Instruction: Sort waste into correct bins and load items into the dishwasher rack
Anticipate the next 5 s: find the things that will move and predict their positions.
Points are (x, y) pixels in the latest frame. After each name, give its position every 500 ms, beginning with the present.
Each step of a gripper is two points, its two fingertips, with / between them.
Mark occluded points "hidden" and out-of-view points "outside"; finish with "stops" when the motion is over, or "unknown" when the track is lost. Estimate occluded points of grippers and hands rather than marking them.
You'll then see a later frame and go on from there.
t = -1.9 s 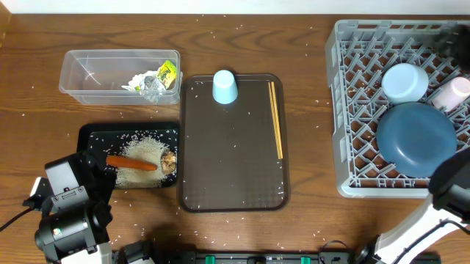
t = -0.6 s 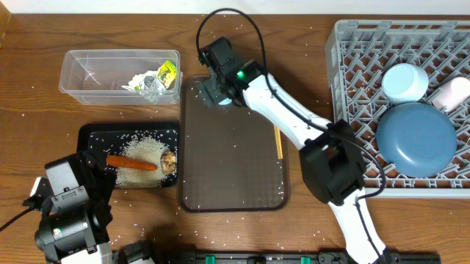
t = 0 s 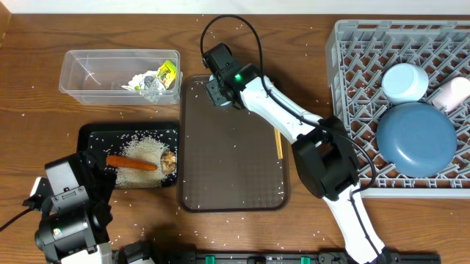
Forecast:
light blue cup: (224, 89) (228, 89) (319, 79) (410, 70) (465, 64) hidden hidden hidden hidden hidden hidden
robot's right gripper: (213, 92)/(231, 83) (223, 89)/(240, 82) (266, 57)/(286, 53) (408, 38)/(431, 44) outside outside outside (453, 52)/outside (315, 49)/(334, 49) (253, 95)/(267, 93) (257, 104)/(275, 103)

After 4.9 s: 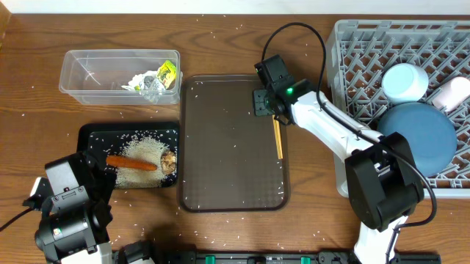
wooden chopstick: (274, 120) (274, 120) (274, 120) (274, 120) (272, 122) (267, 123) (273, 116) (306, 98) (368, 75) (350, 95) (349, 96)
robot's right gripper: (257, 102)/(274, 101) (257, 105)/(275, 104) (257, 110)/(275, 108) (257, 111)/(275, 110) (254, 115)/(272, 113) (262, 118)/(268, 118) (263, 122)/(263, 122) (313, 80)/(313, 80) (375, 64)/(375, 64) (351, 70)/(368, 71) (323, 67)/(343, 66)

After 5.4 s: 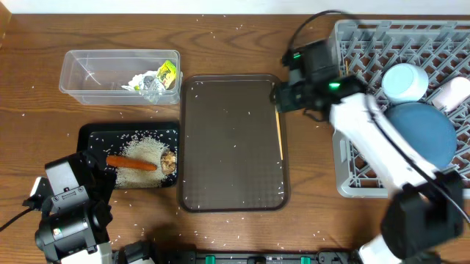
wooden chopstick: (278, 121) (278, 121) (278, 121) (271, 123) (270, 111) (324, 79) (355, 67) (353, 78) (350, 98) stops
robot's right gripper: (271, 98)/(290, 94) (258, 117)/(276, 115) (263, 117)/(280, 115) (265, 119)/(270, 118) (265, 121)/(265, 121) (326, 59)/(326, 59) (356, 60)/(356, 60) (352, 69)/(357, 69) (341, 82)/(367, 85) (352, 100)/(375, 104) (326, 139)/(362, 150)

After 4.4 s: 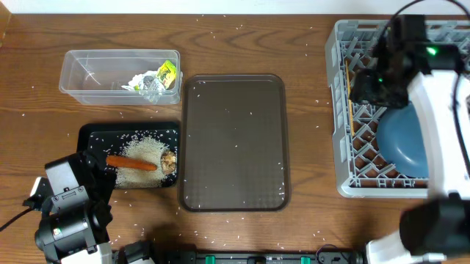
robot's right gripper: (353, 96)/(376, 100) (326, 136)/(363, 145) (326, 145)/(358, 162) (326, 145)/(358, 162) (325, 143)/(357, 159) (321, 143)/(354, 143) (335, 144)/(370, 141) (347, 148)/(386, 147) (350, 148)/(391, 149) stops

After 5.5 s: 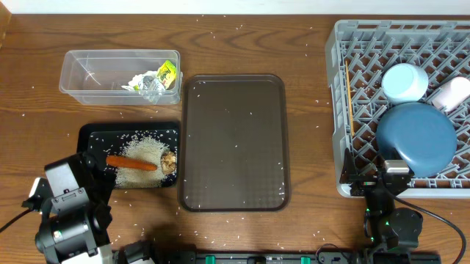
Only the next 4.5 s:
robot's left gripper: (80, 216)/(95, 176) (87, 216)/(105, 177) (109, 169)/(141, 147) (134, 153)/(167, 147) (136, 150)/(170, 147) (131, 151)/(166, 147) stops

